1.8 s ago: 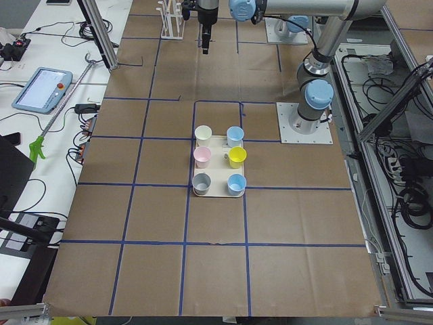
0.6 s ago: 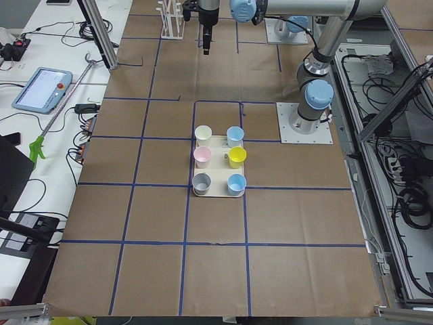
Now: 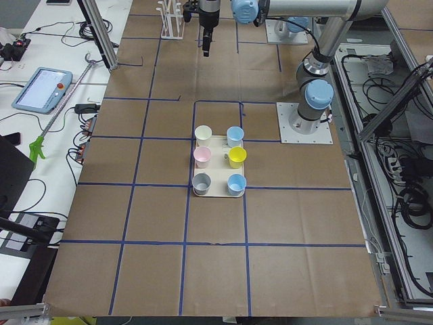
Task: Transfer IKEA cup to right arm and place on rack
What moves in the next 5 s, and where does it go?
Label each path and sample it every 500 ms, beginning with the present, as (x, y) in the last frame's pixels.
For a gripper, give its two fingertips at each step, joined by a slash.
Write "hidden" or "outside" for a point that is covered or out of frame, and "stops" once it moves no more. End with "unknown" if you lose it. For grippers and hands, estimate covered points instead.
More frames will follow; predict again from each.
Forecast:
cream white cup: (203, 135) (203, 135) (203, 135) (203, 135) (203, 135) (203, 135) (203, 135) (203, 133) (198, 124) (191, 112) (173, 92)
robot's left gripper: (206, 57)/(209, 44) (210, 82)/(213, 67) (216, 106)/(218, 90) (210, 118)/(212, 102) (201, 132)/(204, 116) (206, 136)/(208, 121) (209, 136)/(210, 123) (209, 131)/(209, 129) (202, 123)/(203, 123) (195, 104)/(195, 103) (182, 91)/(182, 91)

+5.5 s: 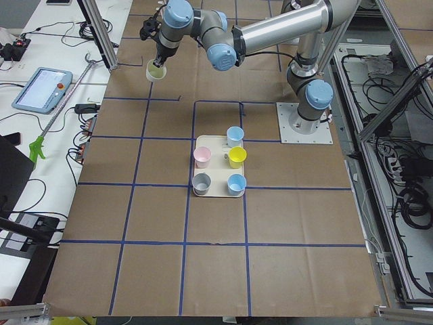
cream white cup: (156, 70) (162, 51) (168, 32) (178, 21) (183, 18) stops
robot's left gripper: (160, 65)/(161, 64) (160, 40)/(161, 39) (176, 28)/(177, 27) (189, 24)/(189, 24) (192, 20)/(193, 20) stops
robot's right gripper: outside outside outside outside outside outside outside/(201, 1) outside/(205, 9) (192, 3)/(203, 16) (185, 5)/(195, 19) (181, 8)/(192, 21)

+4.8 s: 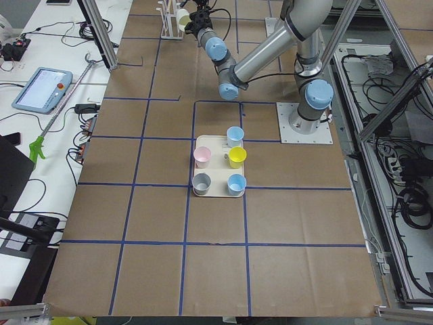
cream white cup: (183, 18) (183, 18) (183, 18) (183, 18) (183, 18) (183, 17) (180, 14) (178, 10) (173, 6) (166, 1) hidden
robot's left gripper: (192, 20)/(193, 20) (192, 20)/(193, 20) (192, 20)/(193, 20) (192, 20)/(193, 19) (192, 19)/(193, 19) (188, 20)/(197, 17) (182, 25)/(198, 18) (172, 37)/(188, 28) (156, 61)/(168, 47) (158, 69)/(164, 55) (188, 63)/(192, 50)
robot's right gripper: (182, 8)/(193, 21) (178, 10)/(189, 23) (177, 13)/(188, 25) (177, 15)/(187, 26) (178, 17)/(186, 26) (178, 17)/(186, 26) (177, 17)/(185, 25) (173, 10)/(180, 19) (167, 0)/(172, 6) outside outside

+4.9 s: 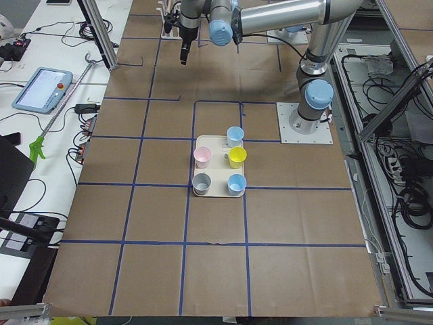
cream white cup: hidden hidden hidden (158, 5) (159, 10) (160, 15) stops
robot's left gripper: (184, 64)/(188, 51) (209, 60)/(211, 46) (215, 67)/(216, 54) (229, 90)/(230, 76) (240, 115)/(240, 99) (240, 122)/(240, 105) (237, 129)/(237, 113) (237, 136)/(237, 120) (236, 138)/(236, 123) (236, 135)/(236, 129) (233, 131)/(233, 130)
robot's right gripper: outside outside outside (152, 4)/outside (153, 5)/outside (153, 5)/outside (153, 0)/outside outside outside outside outside/(170, 5)

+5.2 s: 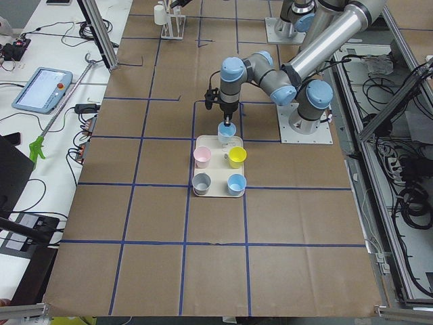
light blue cup: (227, 133) (205, 117) (184, 101) (176, 77) (169, 53) (164, 32) (169, 26) (171, 23) (173, 21) stops
robot's left gripper: (227, 125)/(227, 125) (210, 107)/(210, 107) (187, 94)/(187, 93) (162, 70)/(162, 70) (161, 43)/(161, 43) (175, 32)/(175, 32) (179, 28)/(180, 28) (181, 23)/(182, 23) (180, 22)/(180, 22) (183, 21)/(184, 20) (185, 21)/(185, 20)
robot's right gripper: outside/(171, 7) outside/(172, 8) outside/(174, 7) outside/(186, 8) outside/(190, 12) outside/(189, 12) outside/(189, 14) (178, 6)/(187, 21) (175, 4)/(185, 20) (171, 8)/(181, 24) (170, 10)/(180, 25)

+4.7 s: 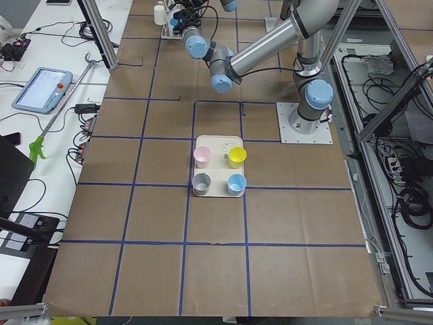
robot's left gripper: (184, 21)/(185, 20) (185, 21)/(185, 20) (185, 20)/(185, 20) (184, 20)/(185, 20) (179, 23)/(188, 18) (175, 25)/(191, 17) (169, 33)/(186, 23) (162, 57)/(175, 45) (164, 74)/(172, 60) (180, 72)/(185, 58) (198, 61)/(200, 47)
robot's right gripper: (170, 10)/(180, 25) (170, 11)/(180, 26) (171, 13)/(180, 27) (171, 16)/(179, 27) (171, 16)/(179, 27) (171, 15)/(178, 26) (166, 7)/(173, 18) outside outside outside outside

